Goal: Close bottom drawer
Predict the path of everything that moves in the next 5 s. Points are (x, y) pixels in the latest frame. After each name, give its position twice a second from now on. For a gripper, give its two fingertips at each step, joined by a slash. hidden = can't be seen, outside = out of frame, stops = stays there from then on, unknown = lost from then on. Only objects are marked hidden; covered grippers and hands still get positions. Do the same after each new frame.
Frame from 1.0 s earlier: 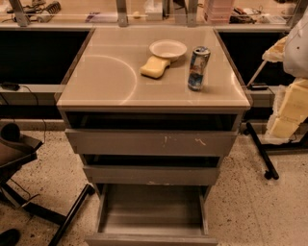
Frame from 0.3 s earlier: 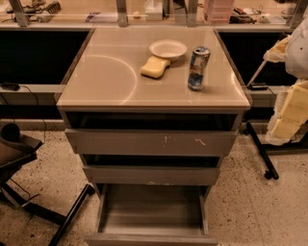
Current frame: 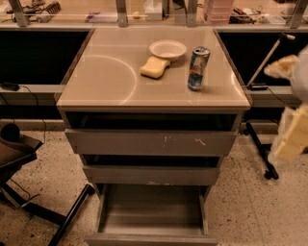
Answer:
white gripper with yellow fingers: (265, 71)/(273, 159) (254, 127)/(256, 206) (239, 185)/(233, 244) (225, 225)/(219, 244) outside outside outside outside (198, 243)/(178, 244) outside outside

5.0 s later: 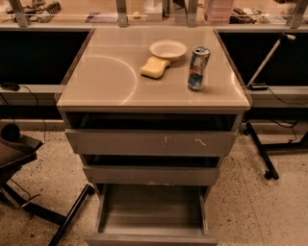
grey bottom drawer: (152, 216) (151, 212) (152, 204) (152, 200) (152, 198) (152, 198) (152, 198) (152, 198) (152, 198) (152, 193) (152, 185)
white gripper with yellow fingers: outside (193, 242)/(170, 244) (189, 230)/(165, 244) (179, 212)/(153, 240) (179, 212)/(154, 240) (185, 220)/(161, 243) (191, 229)/(167, 244) (187, 232)/(162, 244) (181, 223)/(155, 244) (180, 211)/(154, 236) (179, 201)/(154, 223)

